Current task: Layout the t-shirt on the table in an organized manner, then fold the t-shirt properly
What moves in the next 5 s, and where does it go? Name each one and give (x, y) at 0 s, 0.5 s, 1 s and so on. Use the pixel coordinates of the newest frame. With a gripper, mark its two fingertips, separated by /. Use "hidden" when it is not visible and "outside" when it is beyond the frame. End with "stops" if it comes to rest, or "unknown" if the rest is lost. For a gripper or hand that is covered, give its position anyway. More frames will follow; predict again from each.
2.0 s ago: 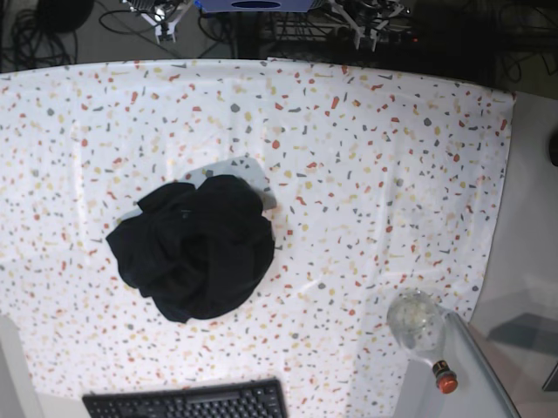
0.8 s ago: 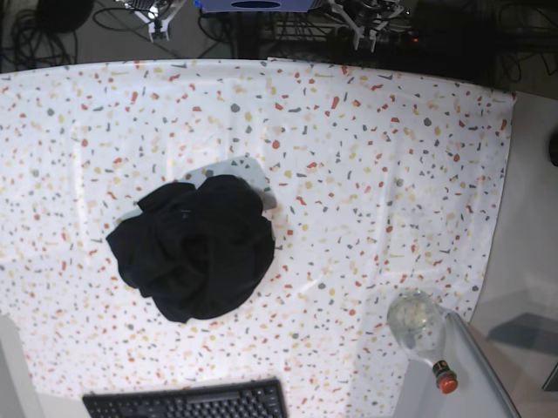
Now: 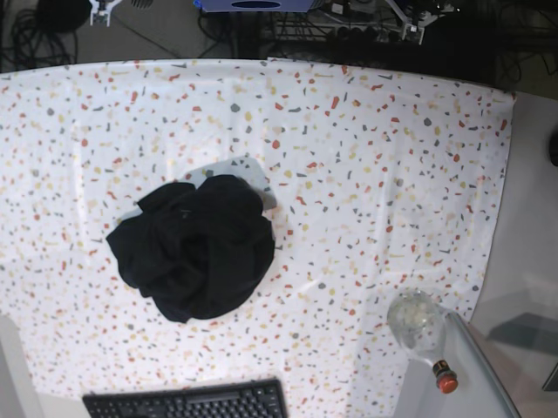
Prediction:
black t-shirt: (196, 247) (196, 247) (196, 247) (196, 247) (197, 246) (199, 242) (198, 242) (169, 278) (105, 296) (65, 293) (65, 266)
robot's left gripper: (402, 22)/(402, 22) (442, 74)/(442, 73) (415, 181)/(395, 179) (314, 235)/(294, 226) (312, 254)/(279, 239) (264, 208)/(263, 207) (267, 211)/(266, 210) (257, 381)/(256, 381) outside (330, 202)/(330, 202) (422, 197)/(422, 197)
robot's right gripper: outside (97, 42)/(96, 42) (98, 239)/(64, 228) (141, 298)/(106, 285) (168, 284)/(133, 272) (140, 259)/(138, 258) (119, 228)/(118, 228) (83, 365)/(81, 365) outside (28, 187)/(27, 187) (27, 144)/(7, 133)

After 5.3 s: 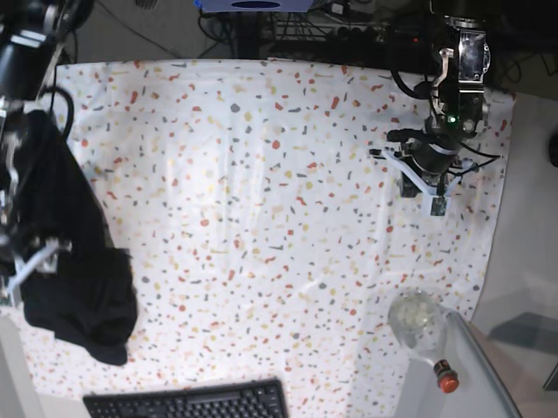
black t-shirt: (65, 251) (76, 256) (97, 247) (145, 196) (145, 190) (145, 190) (145, 190) (145, 190) (145, 190) (145, 190) (169, 212)
robot's left gripper: (411, 193)/(411, 193) (414, 184)/(386, 182) (417, 186)/(389, 185) (417, 189)/(389, 187) (419, 200)/(391, 199) (416, 192)/(388, 191) (341, 218)/(341, 218) (376, 188)/(376, 188) (380, 187)/(380, 187) (307, 228)/(306, 228) (190, 246)/(189, 246)
robot's right gripper: (45, 256)/(13, 251) (61, 296)/(33, 292) (98, 274)/(96, 275) (151, 171)/(149, 172) (150, 213)/(113, 221) (157, 239)/(131, 242) (133, 222)/(133, 222) (226, 213)/(190, 239) (188, 229)/(188, 230) (130, 151)/(130, 151) (64, 90)/(64, 90)

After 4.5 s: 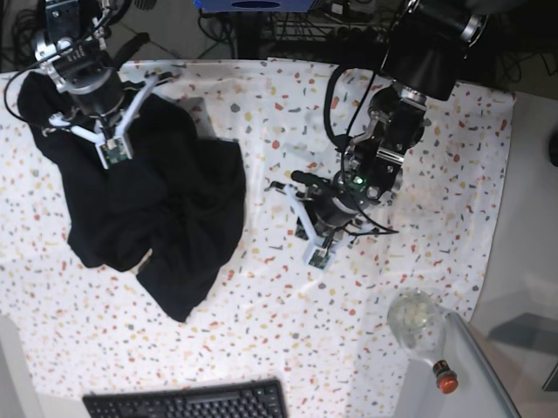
black t-shirt: (145, 190) (169, 212) (193, 233) (213, 251) (213, 251) (213, 251) (213, 251) (213, 251) (213, 251) (213, 250) (209, 222)
robot's left gripper: (307, 228)/(306, 228) (190, 246)/(189, 246) (263, 242)/(263, 242) (319, 299)/(318, 299) (415, 206)/(414, 206) (447, 177)/(413, 175) (445, 181)/(410, 179) (445, 185)/(410, 183) (445, 185)/(410, 183) (446, 185)/(411, 183) (382, 251)/(344, 242)
robot's right gripper: (130, 151)/(130, 151) (64, 90)/(64, 90) (74, 181)/(74, 181) (70, 215)/(70, 215) (153, 222)/(115, 235) (179, 223)/(144, 232) (128, 197)/(128, 197) (210, 227)/(183, 250) (221, 221)/(196, 241) (216, 229)/(215, 230) (185, 118)/(184, 119)

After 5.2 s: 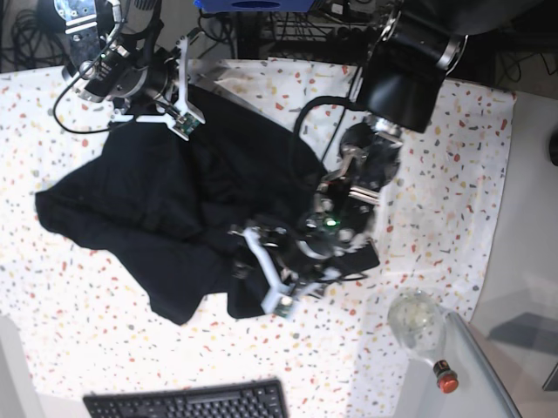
black t-shirt: (206, 204) (201, 203) (199, 203) (199, 203) (200, 203) (202, 223) (170, 293) (153, 335) (189, 245) (196, 234) (196, 230)
robot's left gripper: (296, 287)/(259, 273) (317, 295)/(268, 281) (333, 276)/(291, 277) (330, 273)/(315, 275) (327, 276)/(326, 276) (341, 305)/(339, 305) outside outside (384, 215)/(382, 216) (386, 173)/(384, 173) (386, 166)/(385, 166)
robot's right gripper: (189, 97)/(188, 98) (168, 114)/(167, 114) (170, 113)/(169, 114) (169, 113)/(169, 114) (170, 108)/(169, 109) (117, 181)/(116, 182) (61, 357)/(60, 358) (29, 331)/(29, 332) (130, 147)/(129, 148) (112, 169)/(81, 178) (51, 208)/(30, 197)

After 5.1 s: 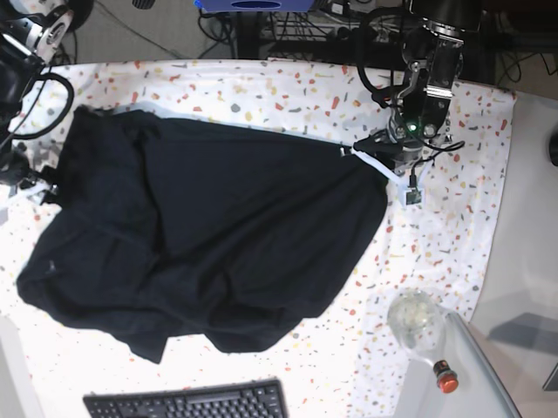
black t-shirt: (196, 229) (196, 228) (192, 218) (188, 206) stops
robot's left gripper: (386, 165)/(385, 166) (386, 165)/(385, 165) (386, 163)/(385, 163) (381, 150)/(380, 151) (382, 145)/(381, 145) (384, 146)/(383, 146) (384, 146)/(382, 146) (383, 144)/(382, 144) (429, 141)/(402, 152) (432, 131)/(392, 151) (416, 144)/(377, 162)
robot's right gripper: (53, 201)/(33, 189) (66, 199)/(66, 199) (19, 158)/(18, 157) (2, 106)/(1, 105) (28, 85)/(19, 78) (42, 186)/(20, 179) (59, 173)/(39, 167) (33, 131)/(32, 131) (40, 137)/(39, 137) stops

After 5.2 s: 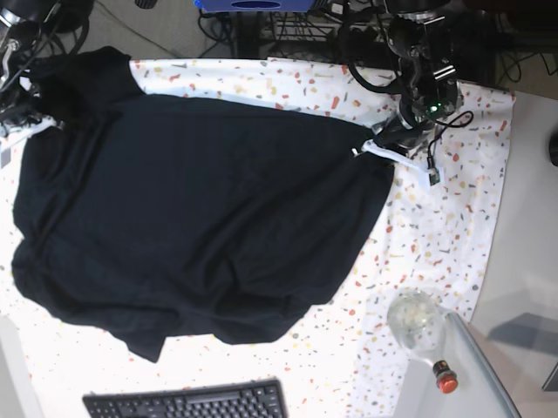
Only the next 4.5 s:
black t-shirt: (187, 202) (179, 267) (170, 331) (157, 381) (154, 340) (170, 255) (170, 251) (170, 248) (171, 244) (176, 234)
robot's left gripper: (383, 154)/(377, 156) (389, 204)/(387, 205) (323, 379)/(321, 379) outside (362, 329)/(359, 329) (357, 187)/(354, 187) (357, 181)/(355, 181) (357, 181)/(355, 181) (361, 179)/(358, 179) (371, 169)/(369, 169)
robot's right gripper: (40, 136)/(39, 136) (30, 162)/(29, 162) outside outside outside (10, 165)/(10, 165) (10, 173)/outside (27, 140)/outside (27, 124)/(14, 115) outside

